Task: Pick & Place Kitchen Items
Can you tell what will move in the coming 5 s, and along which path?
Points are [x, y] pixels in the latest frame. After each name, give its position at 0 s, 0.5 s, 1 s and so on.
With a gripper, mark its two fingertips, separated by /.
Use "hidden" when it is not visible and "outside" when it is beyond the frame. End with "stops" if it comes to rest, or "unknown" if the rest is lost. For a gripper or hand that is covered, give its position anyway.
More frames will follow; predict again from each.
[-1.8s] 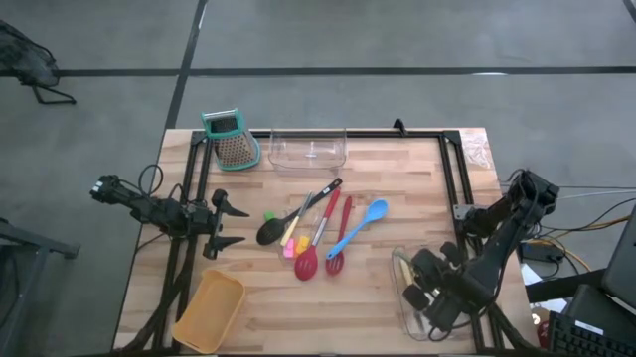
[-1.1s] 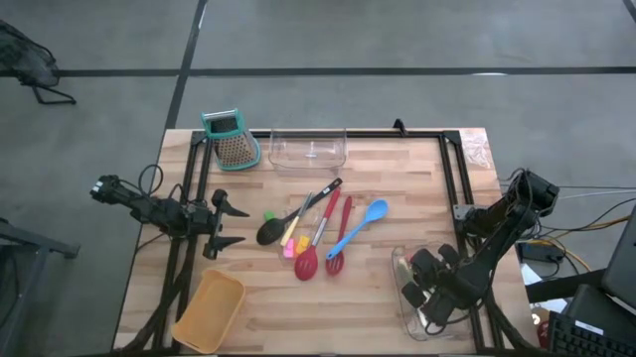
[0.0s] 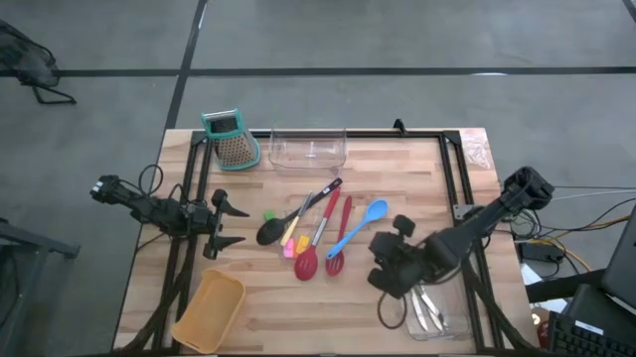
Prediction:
blue plastic spoon: [362, 225] [362, 225] [362, 225] [362, 225] [361, 226] [357, 227] [347, 217] [332, 186] [317, 138] [314, 120] [319, 134]
robot's right gripper: [369, 247]/[371, 243] [357, 237]/[358, 228] [352, 237]/[351, 224] [353, 239]/[351, 228] [352, 239]/[350, 230] [350, 238]/[349, 235] [343, 235]/[343, 232] [322, 195]/[322, 192] [295, 117]/[297, 114] [307, 115]/[309, 112] [310, 131]/[312, 128]

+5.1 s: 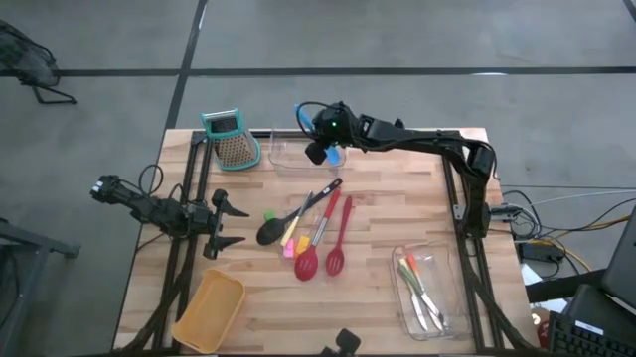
blue plastic spoon: [320, 137] [320, 147] [322, 155] stops
clear plastic container: [308, 150] [313, 152] [319, 152] stops
robot's right gripper: [311, 133]/[313, 130] [308, 144]/[310, 141] [311, 156]/[313, 152] [306, 152]/[311, 144] [310, 171]/[313, 161] [312, 227]/[308, 216] [323, 234]/[316, 223] [322, 236]/[317, 227] [318, 234]/[315, 230] [314, 234]/[312, 230] [316, 235]/[316, 235]

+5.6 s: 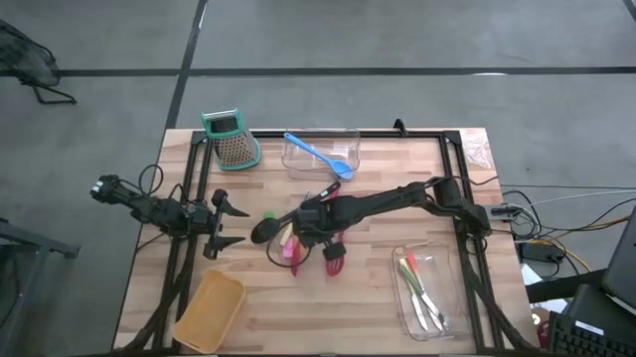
red spoon with metal shaft: [313, 235] [313, 235] [313, 234] [313, 232] [313, 230] [313, 225] [314, 203] [311, 164] [307, 128] [313, 143] [314, 146]
robot's right gripper: [315, 234]/[315, 234] [310, 236]/[307, 230] [310, 236]/[307, 230] [309, 233]/[308, 231] [309, 233]/[308, 232] [310, 230]/[309, 228] [313, 211]/[313, 209] [304, 160]/[304, 158] [306, 127]/[308, 125] [312, 139]/[314, 137] [314, 145]/[317, 142]

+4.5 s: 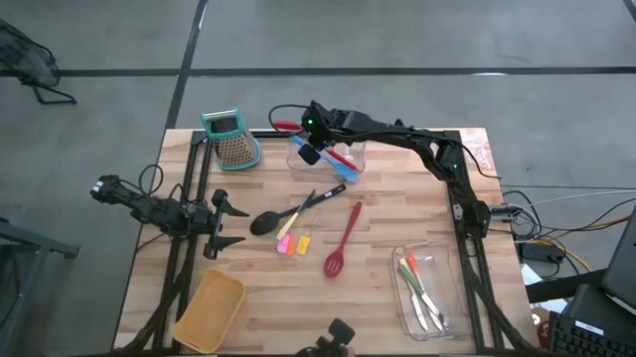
red slotted spoon: [342, 244] [342, 244] [342, 244] [342, 244] [342, 244] [342, 244] [341, 244] [339, 243] [337, 242] [330, 231] [321, 204]
robot's right gripper: [312, 139]/[314, 137] [314, 145]/[317, 142] [305, 144]/[310, 137] [319, 192]/[318, 181] [332, 236]/[328, 228] [348, 239]/[344, 232] [348, 241]/[342, 233] [345, 241]/[343, 238] [343, 242]/[342, 240] [337, 235]/[336, 233] [325, 211]/[325, 208]

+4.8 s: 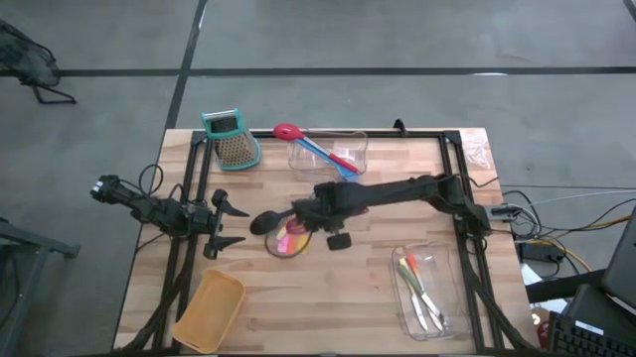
red slotted spoon: [324, 217] [316, 183] [311, 141] [313, 142] [313, 147] [315, 160] [316, 172] stops
robot's right gripper: [329, 222]/[328, 219] [321, 187]/[321, 184] [311, 142]/[313, 139] [318, 146]/[320, 144] [321, 153]/[322, 150] [321, 157]/[323, 152] [324, 168]/[326, 160] [303, 206]/[301, 195] [291, 221]/[287, 212] [291, 227]/[287, 219] [294, 228]/[290, 220]

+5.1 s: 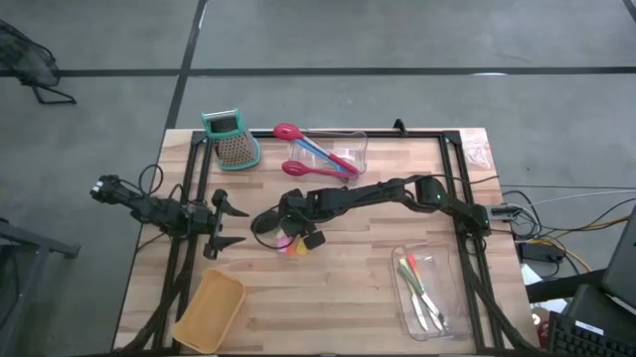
knife with pale yellow handle: [295, 216] [296, 214] hidden hidden hidden [354, 273] hidden [420, 286] [423, 290] stops
robot's right gripper: [295, 228]/[291, 220] [294, 224]/[293, 221] [293, 227]/[293, 225] [315, 247]/[315, 245] [335, 250]/[335, 248] [346, 275]/[348, 273] [389, 275]/[391, 273] [419, 273]/[421, 272] [422, 271]/[427, 268] [402, 262]/[402, 262] [364, 259]/[364, 259]

